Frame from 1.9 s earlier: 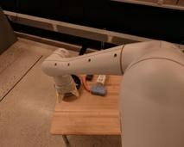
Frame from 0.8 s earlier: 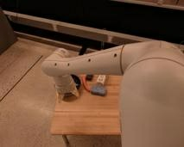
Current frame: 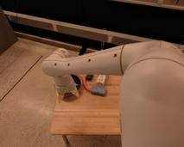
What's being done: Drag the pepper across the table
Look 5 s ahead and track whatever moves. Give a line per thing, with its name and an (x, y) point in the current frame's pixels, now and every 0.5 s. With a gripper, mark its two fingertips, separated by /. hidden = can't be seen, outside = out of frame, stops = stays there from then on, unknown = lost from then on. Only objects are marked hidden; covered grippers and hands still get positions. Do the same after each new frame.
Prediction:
robot's right gripper: (61, 102)/(78, 95) (59, 96)/(75, 88) (63, 83)/(79, 77) (71, 82)/(86, 77) (80, 81)/(95, 80) (83, 77)/(98, 77) (80, 78)/(92, 76) (80, 78)/(89, 77) (85, 78)/(94, 76) (81, 81)/(89, 79) (80, 84)/(88, 82)

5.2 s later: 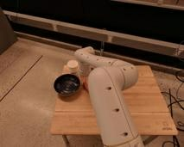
red chili pepper: (85, 84) (86, 84) (86, 83) (85, 77) (73, 69) (55, 69) (36, 73) (40, 73) (42, 72) stops
robot's right gripper: (80, 84)/(88, 83) (82, 86)/(87, 85) (86, 83)/(87, 83) (84, 74)/(85, 73) (67, 64)/(69, 63) (43, 66)/(44, 65) (29, 72)/(30, 71) (35, 72)/(35, 71) (36, 71)/(37, 70) stops

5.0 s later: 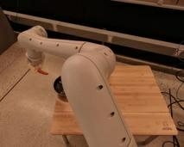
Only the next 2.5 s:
red chili pepper: (42, 72) (42, 72) (42, 72) (42, 72) (44, 77) (51, 100)
robot's right gripper: (36, 71)/(37, 70) (36, 71)/(37, 70) (36, 72)/(38, 70) (32, 76)/(41, 67) (29, 77)/(43, 64) (29, 77)/(43, 64)

